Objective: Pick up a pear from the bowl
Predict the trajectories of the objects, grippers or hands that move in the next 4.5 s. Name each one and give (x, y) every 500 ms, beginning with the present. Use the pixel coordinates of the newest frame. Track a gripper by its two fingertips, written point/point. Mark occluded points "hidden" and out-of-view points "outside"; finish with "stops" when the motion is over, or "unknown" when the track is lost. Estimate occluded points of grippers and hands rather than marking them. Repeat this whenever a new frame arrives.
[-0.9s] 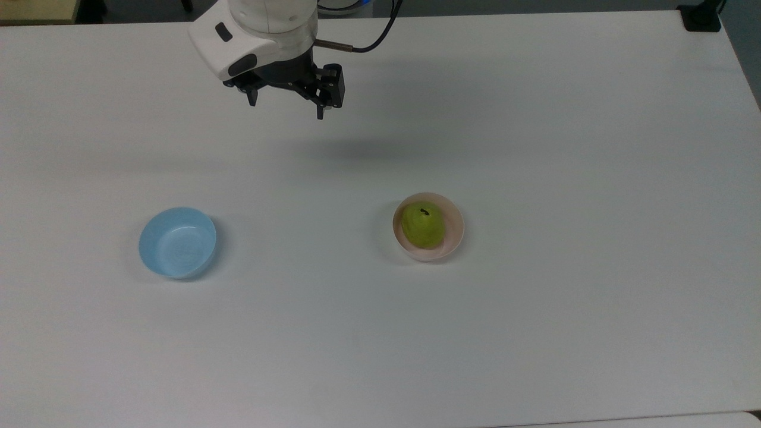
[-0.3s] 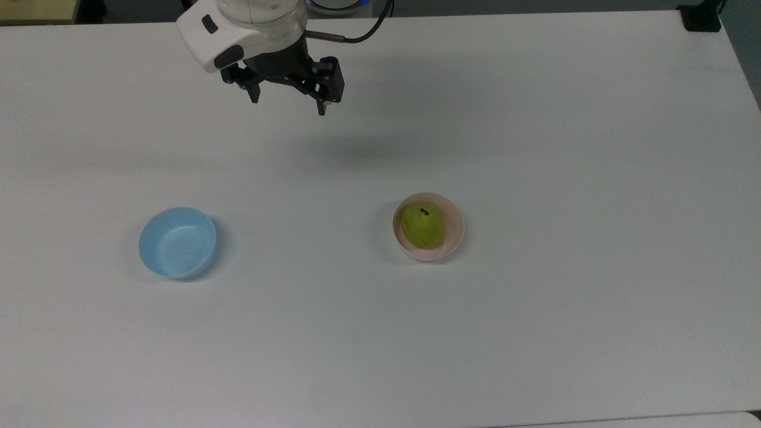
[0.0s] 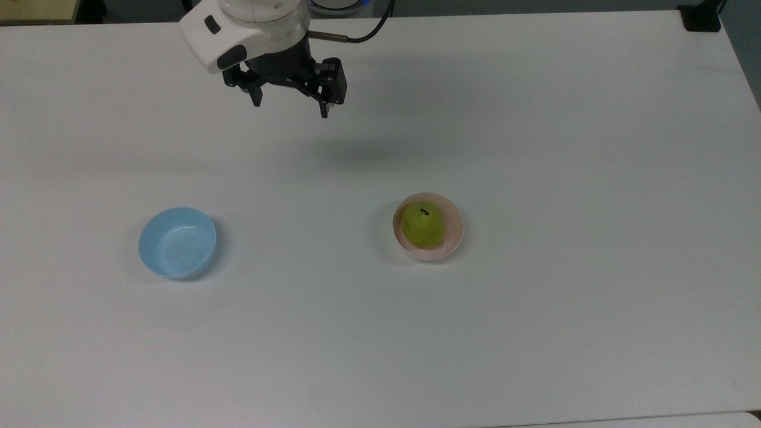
green pear: (423, 225) (423, 225) (423, 225) (423, 225) (423, 225) (422, 219) (374, 210) (314, 214) (282, 224) (283, 228)
gripper: (262, 103)/(322, 113) (301, 150)/(363, 153) (394, 188)/(450, 181) (406, 216)/(457, 210) (408, 224)/(442, 219) (408, 224)/(443, 220) (367, 197)/(408, 195) (259, 200)/(299, 203) (265, 220)/(301, 223) (258, 220)/(306, 223)

